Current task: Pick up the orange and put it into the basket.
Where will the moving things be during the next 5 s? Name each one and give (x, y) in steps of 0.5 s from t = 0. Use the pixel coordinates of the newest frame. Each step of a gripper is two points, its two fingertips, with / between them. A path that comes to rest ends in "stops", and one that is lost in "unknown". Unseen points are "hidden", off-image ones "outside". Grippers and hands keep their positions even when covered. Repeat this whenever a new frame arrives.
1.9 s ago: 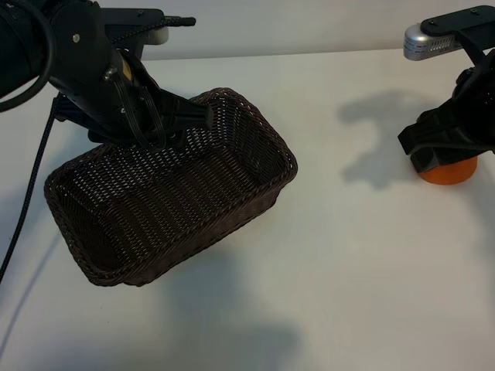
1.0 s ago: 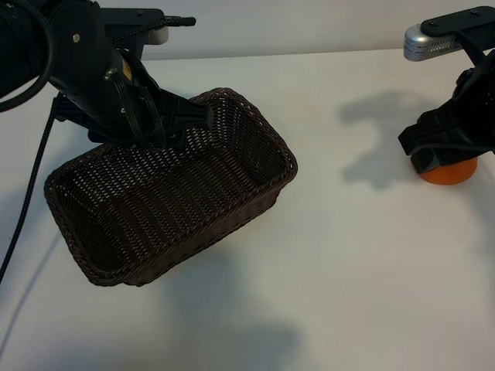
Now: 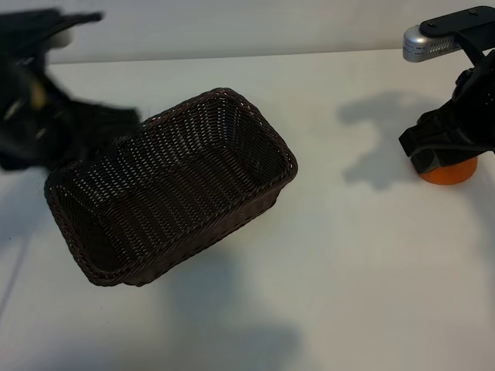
dark brown wicker basket: (171, 187) (171, 187) (171, 187) (171, 187) (171, 187) (171, 187) (171, 187) (171, 187) (180, 191) (191, 193) (202, 193)
robot's left gripper: (59, 155)/(107, 150) outside/(42, 221) (16, 237)/(60, 219) (18, 237)/(58, 216) (34, 239)/(72, 218) (64, 228)/(97, 205) (74, 239)/(107, 219) (80, 243)/(113, 223) (86, 238)/(109, 224) (94, 232)/(117, 218) (108, 208)/(125, 197)

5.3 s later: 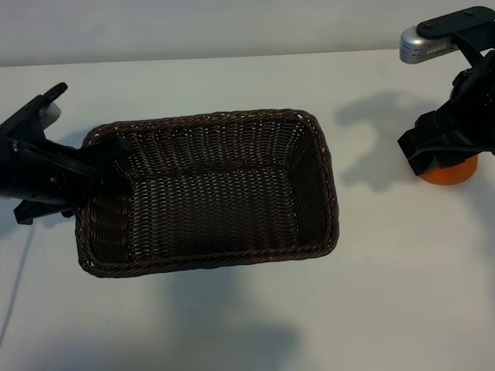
dark brown wicker basket: (207, 193) (231, 151) (255, 110) (299, 97) (288, 123) (290, 128) (298, 128) (304, 130) stops
robot's left gripper: (110, 198)/(127, 187) (114, 129)/(130, 118) (150, 108)/(165, 97) (214, 97)/(230, 87) (198, 121)/(215, 113) (208, 119)/(224, 109) (218, 125)/(234, 115) (216, 131)/(238, 118) (180, 100)/(218, 86) (105, 58)/(146, 50) outside

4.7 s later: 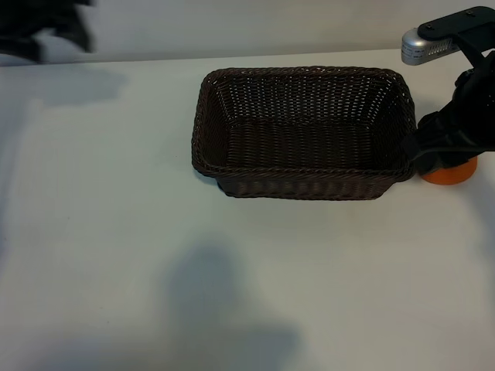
robot's left gripper: (40, 50)/(83, 42) outside outside outside outside outside outside outside outside outside outside
robot's right gripper: (421, 166)/(458, 153) (422, 166)/(459, 153) (422, 166)/(459, 153) (422, 166)/(459, 153) (422, 166)/(459, 153) (422, 166)/(459, 153) (422, 166)/(459, 153) (422, 166)/(459, 153) (420, 163)/(457, 150) (429, 131)/(468, 119) (434, 120)/(474, 108)

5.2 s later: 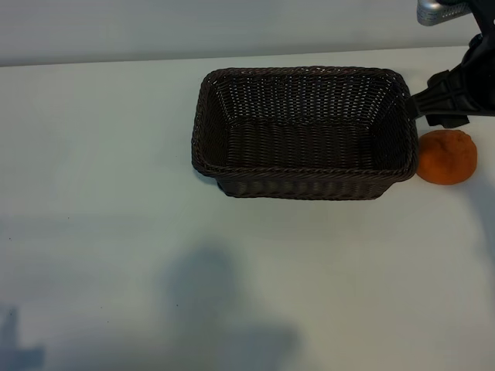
orange: (447, 157) (447, 157) (447, 157) (447, 157) (445, 158) (448, 154) (477, 119) (453, 117) (388, 112) (360, 118) (347, 129)
robot's right gripper: (432, 116)/(473, 104) (451, 101)/outside (444, 124)/(484, 119) (442, 132)/(480, 128) (440, 152)/(462, 149) (455, 149)/(461, 149) (488, 104)/(493, 103) (472, 100)/(478, 99) (387, 84)/(392, 82) (351, 100)/(355, 98) (335, 126)/(339, 124)

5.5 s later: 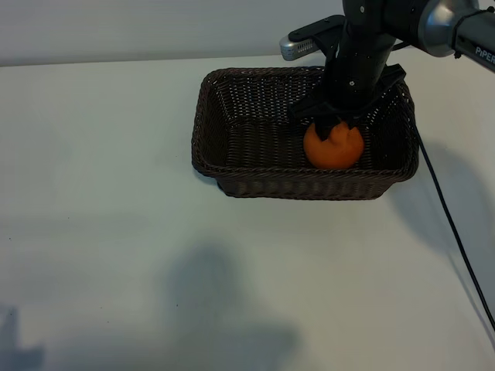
robot's right gripper: (321, 134)/(344, 125) (314, 102)/(348, 89) (423, 44)/(460, 39) outside outside outside outside outside outside outside outside

